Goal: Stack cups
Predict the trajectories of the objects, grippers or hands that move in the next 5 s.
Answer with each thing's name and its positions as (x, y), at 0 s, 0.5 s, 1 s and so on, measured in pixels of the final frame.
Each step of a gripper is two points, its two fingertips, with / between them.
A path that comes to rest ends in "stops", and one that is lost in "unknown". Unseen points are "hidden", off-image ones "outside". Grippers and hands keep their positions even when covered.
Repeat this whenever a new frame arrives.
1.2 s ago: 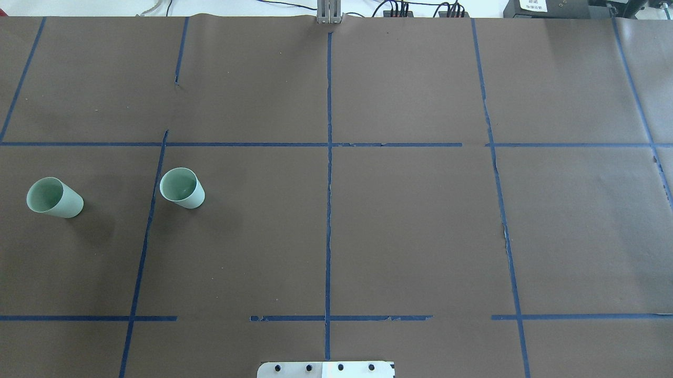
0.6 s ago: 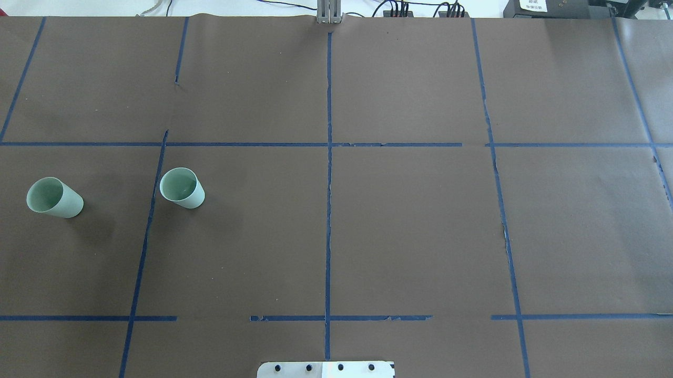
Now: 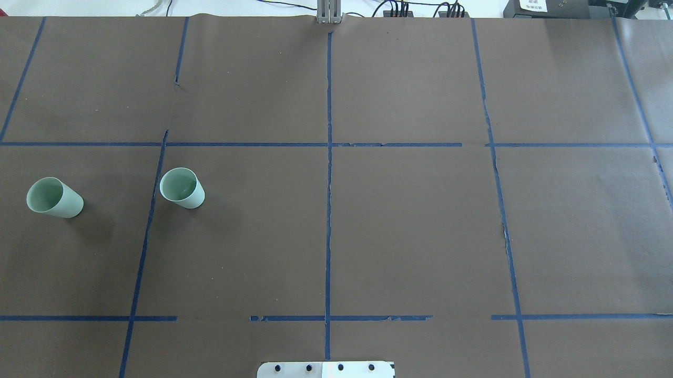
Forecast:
pale green cup: (55, 197) (55, 197) (55, 197) (55, 197) (53, 198) (58, 198) (70, 172) (100, 160) (139, 158) (170, 158) (173, 168)
robot's left gripper: outside outside outside/(29, 165) outside/(37, 186) (14, 199)/(40, 196) (40, 203)/(41, 203) (48, 184)/(50, 183) (88, 154)/(89, 153) (141, 166)/(143, 166) (153, 169)/(154, 168) (155, 179)/(156, 178)

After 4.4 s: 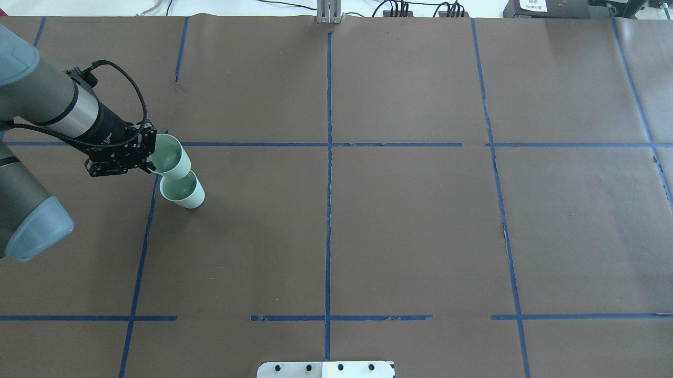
pale green cup: (169, 156) (172, 166) (176, 175) (179, 185) stops
robot's left gripper: (152, 168)/(153, 168) (155, 178)/(157, 177) (154, 181)/(156, 180) (144, 187)/(164, 174) (91, 158)/(134, 136) outside/(4, 118) outside outside outside outside outside

